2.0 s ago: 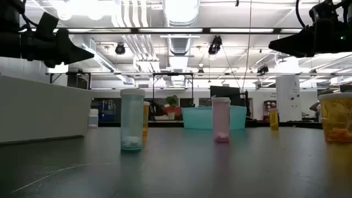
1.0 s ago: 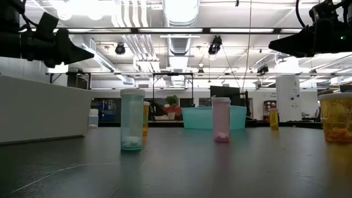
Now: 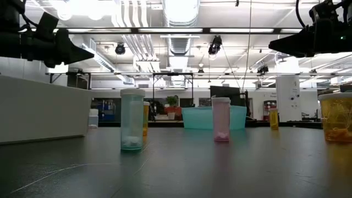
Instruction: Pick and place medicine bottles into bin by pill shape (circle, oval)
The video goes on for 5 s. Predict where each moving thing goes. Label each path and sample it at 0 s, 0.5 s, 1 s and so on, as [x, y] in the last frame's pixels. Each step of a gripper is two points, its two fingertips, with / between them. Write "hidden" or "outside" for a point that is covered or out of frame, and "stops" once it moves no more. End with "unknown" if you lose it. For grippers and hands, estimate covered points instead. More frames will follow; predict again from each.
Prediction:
left gripper: [94, 56]/[92, 55] [94, 56]/[92, 55] [94, 55]/[93, 54] [95, 53]/[93, 53] [95, 50]/[93, 51] [94, 44]/[93, 46] [118, 34]/[116, 36] [144, 28]/[142, 31] [155, 46]/[152, 49] [156, 65]/[153, 68] [147, 97]/[143, 98]
right gripper: [269, 46]/[271, 44] [269, 46]/[271, 44] [269, 44]/[271, 44] [269, 39]/[271, 43] [269, 35]/[271, 41] [272, 25]/[272, 36] [277, 12]/[279, 18] [281, 0]/[283, 2] [277, 0]/[279, 1] stops

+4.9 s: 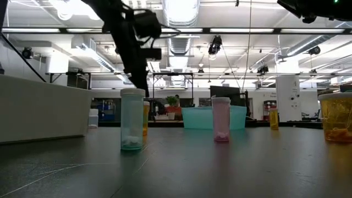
teal pill bottle: hidden hidden hidden hidden hidden hidden [95, 35] [31, 40] [35, 80] hidden hidden
left gripper: [148, 96]/[144, 97] [144, 101]/[140, 102] [139, 106]/[136, 107] [136, 111]/[134, 111] [128, 95]/[126, 95] [116, 66]/[113, 68] [104, 38]/[101, 40] [36, 30]/[39, 29] [39, 76]/[42, 75] [37, 100]/[42, 99] [41, 103]/[45, 102]

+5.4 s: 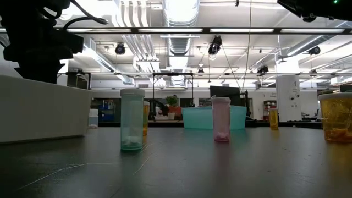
left gripper: [44, 106]/[48, 105] [40, 103]/[48, 102] [61, 70]/[64, 68] [74, 58]/[79, 53] [85, 47]/[91, 40] [94, 48]/[101, 41] [109, 51]/[115, 42] [106, 54]/[111, 44] [112, 49]/[115, 43] [120, 42]/[122, 39] [123, 35]/[124, 34]
right gripper: [276, 0]/[277, 2] [276, 0]/[277, 2] [276, 0]/[277, 2] [276, 0]/[277, 2] [276, 0]/[277, 2] [276, 0]/[277, 2] [276, 0]/[277, 2] [276, 0]/[277, 2] [274, 0]/[276, 1] [247, 13]/[249, 14] [212, 25]/[214, 29]

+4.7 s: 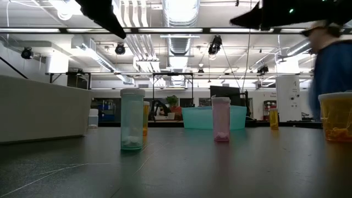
amber pill bottle: [142, 119] [142, 119] [142, 119] [142, 119] [142, 119] [142, 119] [142, 119] [142, 119] [142, 119] [163, 110] [183, 102]
left gripper: [123, 38]/[125, 36] [124, 32]/[123, 32] [118, 28]/[116, 29] [112, 26]/[111, 28] [112, 27]/[111, 28] [112, 27]/[111, 28] [112, 27]/[111, 28] [112, 27]/[111, 28] [112, 27]/[111, 28] [114, 29]/[112, 30] [115, 32]/[114, 33]
right gripper: [230, 21]/[232, 23] [199, 28]/[202, 33] [168, 47]/[173, 51] [149, 65]/[156, 69] [137, 84]/[146, 86] [136, 98]/[146, 101] [137, 105]/[147, 105] [137, 109]/[145, 109] [139, 109]/[144, 109] [158, 103]/[164, 102] [178, 97]/[184, 96]

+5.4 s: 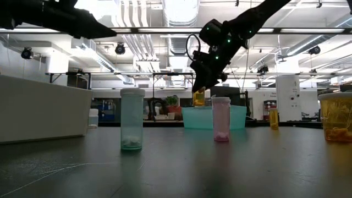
amber pill bottle: [199, 95] [198, 105] [196, 113] [196, 116] stops
small clear pill bottle: [92, 119] [92, 119] [92, 119] [92, 119] [92, 119] [92, 119] [92, 119] [92, 119] [92, 119] [93, 119] [105, 111]
left gripper: [117, 34]/[115, 35] [118, 35]/[116, 36] [118, 35]/[117, 36] [120, 32]/[119, 34] [129, 31]/[126, 33] [137, 43]/[133, 44] [119, 84]/[117, 83] [107, 102]/[98, 100] [101, 111]/[93, 108] [97, 115]/[92, 113] [105, 105]/[104, 104]
right gripper: [193, 92]/[200, 91] [191, 102]/[199, 100] [189, 108]/[198, 106] [192, 99]/[202, 99] [204, 75]/[212, 78] [218, 54]/[223, 59] stops

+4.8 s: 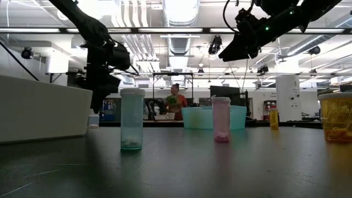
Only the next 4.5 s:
small clear pill bottle: [93, 119] [122, 100] [147, 105] [165, 100] [188, 88] [206, 72] [211, 67] [213, 69] [215, 71] [216, 79]
left gripper: [96, 114]/[93, 113] [118, 93]/[120, 92] [146, 96]/[144, 96] [164, 92]/[162, 91] [186, 81]/[184, 79] [202, 66]/[200, 64] [204, 60]/[203, 57] [192, 52]/[191, 49] [179, 45]/[180, 40] [164, 41]/[165, 36]
right gripper: [218, 56]/[223, 61] [218, 56]/[223, 61] [218, 56]/[223, 61] [219, 55]/[222, 60] [218, 54]/[222, 59] [215, 55]/[221, 55] [211, 64]/[216, 67] [211, 68]/[217, 69] [212, 72]/[218, 72] [210, 80]/[219, 79]

